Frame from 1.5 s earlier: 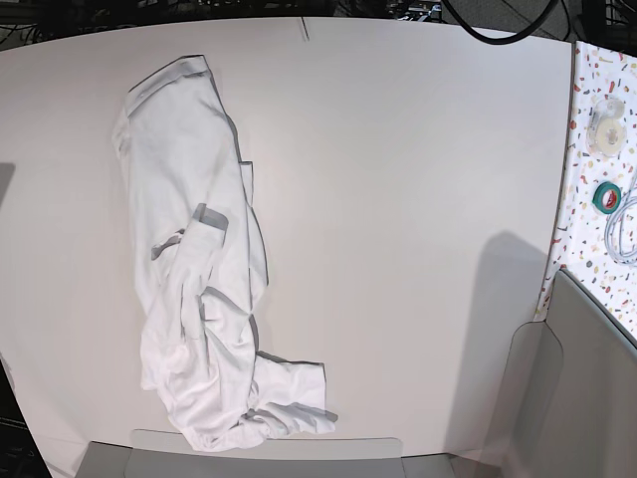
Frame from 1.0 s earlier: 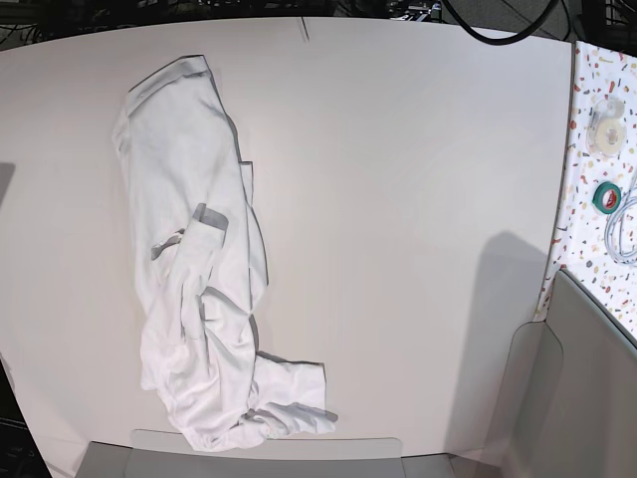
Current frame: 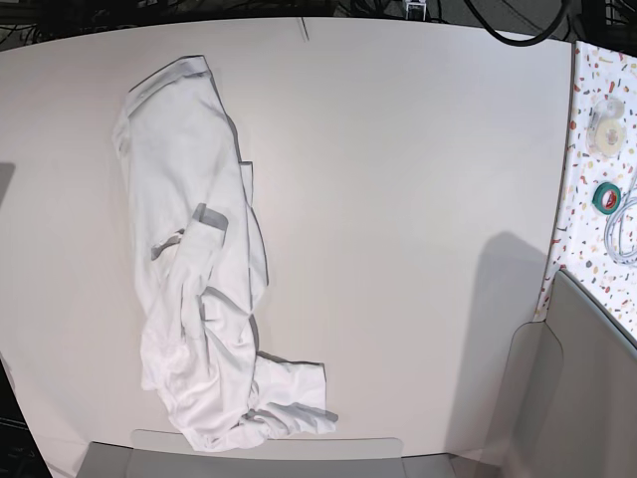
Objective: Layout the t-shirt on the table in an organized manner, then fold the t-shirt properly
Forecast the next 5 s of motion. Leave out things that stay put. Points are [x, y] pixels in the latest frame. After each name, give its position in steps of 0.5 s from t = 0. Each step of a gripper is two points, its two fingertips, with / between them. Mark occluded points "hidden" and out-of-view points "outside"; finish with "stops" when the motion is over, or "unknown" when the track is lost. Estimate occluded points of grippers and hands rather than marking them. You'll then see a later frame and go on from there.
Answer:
robot's left gripper: outside outside outside [334, 33]/[333, 33] [351, 31]/[351, 31] [346, 35]/[346, 35] [423, 95]/[423, 95] [427, 129]/[427, 129] [374, 177]/[374, 177] [271, 220]/[255, 209] [231, 278]/[204, 260]
robot's right gripper: outside outside [116, 43]/[116, 43] [71, 138]/[71, 138] [36, 186]/[36, 186] [24, 175]/[24, 175] [36, 176]/[36, 176] [36, 171]/[36, 171] [36, 177]/[36, 177] [36, 182]/[35, 182] [40, 174]/[39, 174]

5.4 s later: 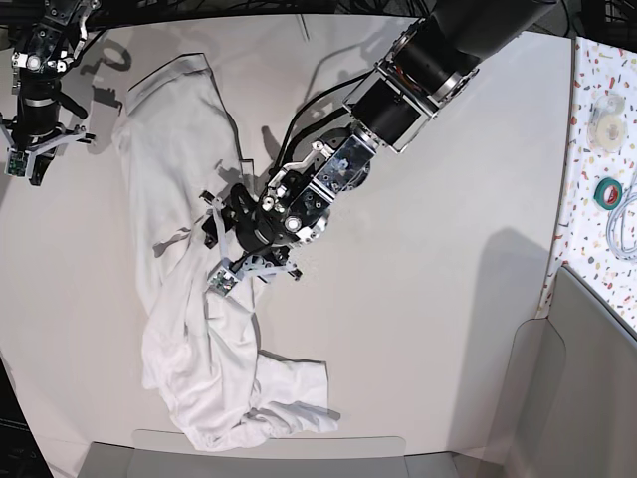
white t-shirt: [205, 271] [205, 271] [217, 263] [225, 249] [226, 243] [227, 242] [243, 240] [255, 254] [243, 249] [149, 198] [125, 185]
robot's left gripper: [233, 272]/[209, 254] [211, 249]/[210, 248] [244, 278]/[242, 277] [256, 213]/[254, 212] [254, 201]/[252, 200] [261, 199]/[259, 198] [311, 236]/[309, 235] [419, 352]/[418, 351] [415, 384]/[413, 383] [311, 172]/[310, 171] [292, 112]/[285, 104]
robot's right gripper: [40, 173]/[40, 173] [52, 174]/[51, 174] [46, 198]/[46, 198] [92, 257]/[74, 247] [153, 315]/[141, 297] [179, 326]/[170, 307] [182, 383]/[182, 383] [188, 457]/[188, 457] [123, 419]/[122, 419] outside outside

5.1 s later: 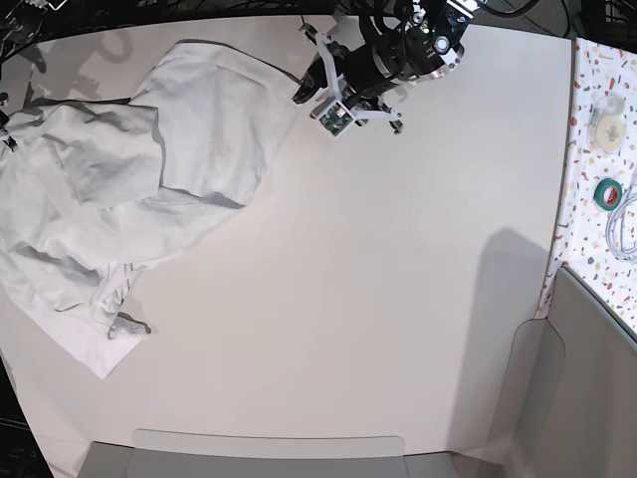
white t-shirt: [124, 184] [124, 184] [123, 184] [154, 209] [179, 253] [184, 224] [188, 198] stops
robot's left gripper: [315, 123]/[300, 109] [315, 127]/[298, 114] [291, 107]/[275, 97] [378, 245]/[376, 244] [442, 367]/[439, 366] [438, 141]/[436, 140] [478, 164]/[460, 157] [529, 193]/[511, 189] [380, 294]/[376, 293] [396, 311]/[381, 319] [353, 310]/[339, 317]
robot's right gripper: outside [8, 149]/[8, 149] [8, 149]/[8, 149] [12, 141]/[11, 141] [15, 141]/[14, 141] [20, 126]/[20, 125] [28, 136]/[22, 131] outside [16, 256]/[16, 256] [19, 221]/[19, 221] [35, 190]/[35, 190]

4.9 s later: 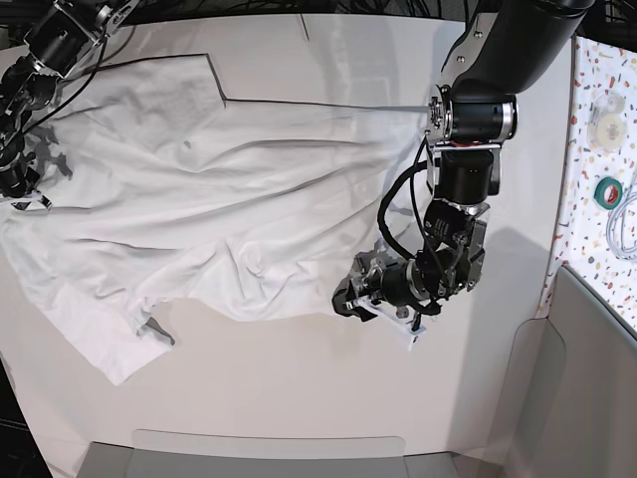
white t-shirt: [188, 198] [204, 203] [211, 201] [219, 198] [222, 197] [220, 198] [220, 198] [221, 204] [221, 210] stops
robot's left gripper: [353, 308]/[337, 315] [376, 344]/[375, 345] [432, 369]/[427, 378] [490, 311]/[479, 328] [482, 241]/[478, 243] [489, 200]/[485, 202] [493, 177]/[489, 178] [492, 169]/[488, 170] [490, 168]/[486, 169] [488, 149]/[484, 150] [516, 171]/[511, 172]
robot's right gripper: [33, 200]/[33, 199] [50, 165]/[50, 165] [51, 160]/[51, 160] [39, 213]/[34, 210] [88, 299]/[87, 298] [101, 297]/[100, 297] [70, 373]/[67, 373] [104, 289]/[104, 288] [102, 274]/[101, 274] [81, 352]/[72, 350] [64, 307]/[60, 303]

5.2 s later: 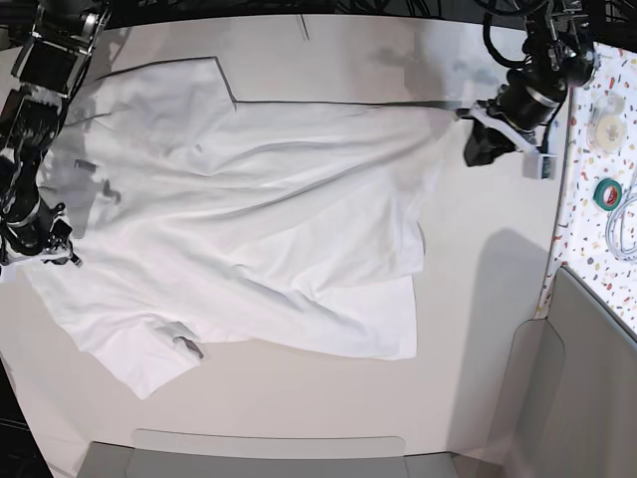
white t-shirt: [222, 213] [222, 213] [222, 213] [234, 220] [261, 234] [273, 241] stops
robot's left gripper: [465, 161]/[461, 161] [426, 220]/[421, 219] [384, 277]/[378, 278] [377, 239]/[372, 241] [436, 259]/[431, 261] [490, 277]/[482, 287] [518, 216]/[507, 224] [518, 210]/[507, 217] [517, 202]/[506, 210] [517, 199]/[506, 207] [516, 194]/[505, 202]
robot's right gripper: [71, 247]/[71, 247] [48, 138]/[48, 138] [45, 124]/[45, 124] [50, 121]/[50, 121] [70, 154]/[70, 154] [73, 222]/[71, 221] [146, 146]/[141, 140] [200, 108]/[198, 105] [209, 103]/[200, 93] [227, 88]/[222, 77] [211, 88]/[207, 81]

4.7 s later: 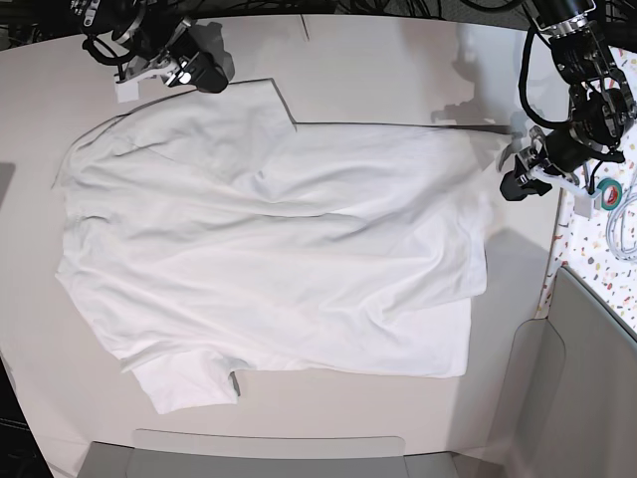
white t-shirt: [273, 241] [273, 241] [273, 241] [273, 240] [273, 240] [273, 240] [273, 237] [272, 233] [270, 226] stops
robot's right gripper: [228, 79]/[221, 68] [208, 96]/[203, 88] [220, 102]/[214, 94] [215, 96]/[207, 90] [202, 79]/[194, 73] [226, 99]/[218, 93] [250, 91]/[249, 91] [224, 57]/[224, 57] [204, 22]/[203, 22] [207, 12]/[190, 14] [147, 108]/[134, 107]

